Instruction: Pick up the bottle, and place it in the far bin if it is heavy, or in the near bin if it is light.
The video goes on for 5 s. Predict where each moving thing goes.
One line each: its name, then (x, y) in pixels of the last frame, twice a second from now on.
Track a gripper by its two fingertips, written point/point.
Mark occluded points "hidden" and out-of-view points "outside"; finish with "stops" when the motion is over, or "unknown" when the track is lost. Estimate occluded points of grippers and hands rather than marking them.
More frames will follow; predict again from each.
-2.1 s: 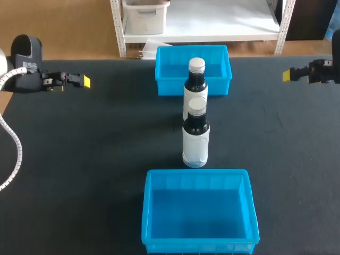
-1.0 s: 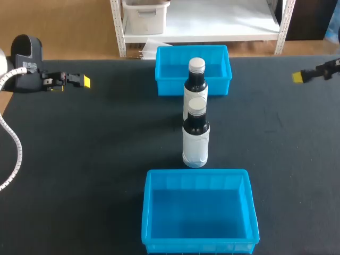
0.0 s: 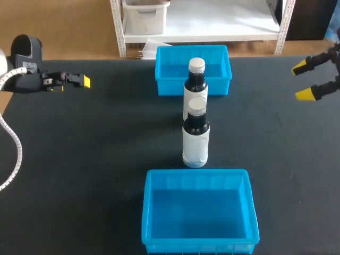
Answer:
dark bottle with white label and cap: (196, 135) (196, 135) (196, 135) (196, 135) (196, 135) (196, 135) (196, 135) (196, 135) (196, 135) (197, 130) (196, 128)
robot's right gripper: (296, 96)/(293, 73) (267, 107)/(263, 84) (239, 123)/(236, 98) (220, 126)/(217, 101) (207, 130)/(205, 104) (196, 133)/(194, 108) (190, 132)/(189, 108) (191, 132)/(191, 108) (191, 126)/(190, 113) (191, 122)/(191, 111) (195, 103)/(194, 90)

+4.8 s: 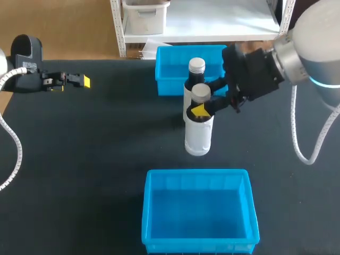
dark bottle with white label and cap: (199, 122) (191, 137) (183, 152) (178, 170) (177, 186) (176, 190) stops
robot's right gripper: (194, 111)/(194, 99) (191, 101)/(190, 87) (176, 129)/(174, 112) (171, 166)/(169, 148) (169, 178)/(167, 161) (168, 182)/(167, 166) (168, 184)/(167, 168) (169, 189)/(167, 166) (178, 190)/(175, 157) (219, 173)/(216, 142) (254, 127)/(258, 101)

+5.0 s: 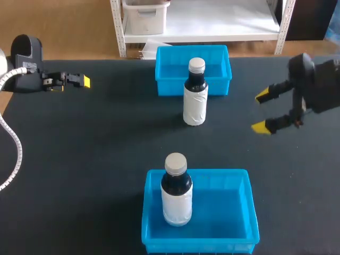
dark bottle with white label and cap: (195, 94) (195, 94) (195, 94) (195, 94) (195, 94) (195, 94) (195, 94) (195, 94) (196, 92) (208, 77) (225, 79)
robot's right gripper: (254, 127)/(258, 101) (244, 101)/(246, 78) (226, 89)/(224, 67) (213, 85)/(208, 65) (202, 87)/(197, 67) (193, 88)/(190, 68) (193, 89)/(191, 69) (192, 86)/(190, 72) (192, 82)/(190, 72) (204, 64)/(203, 53) (223, 59)/(221, 48)

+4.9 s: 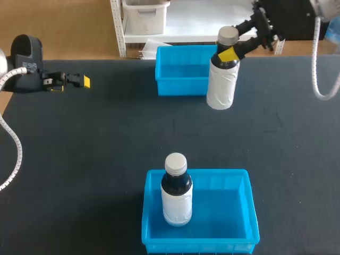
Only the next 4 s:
dark bottle with white label and cap: (224, 71) (230, 113) (235, 152) (234, 174) (228, 182) (223, 186) (222, 190) stops
robot's right gripper: (219, 57)/(217, 46) (234, 90)/(229, 77) (232, 145)/(226, 128) (231, 166)/(229, 148) (223, 176)/(221, 158) (219, 179)/(216, 162) (217, 183)/(214, 167) (215, 183)/(213, 167) (220, 187)/(217, 153)

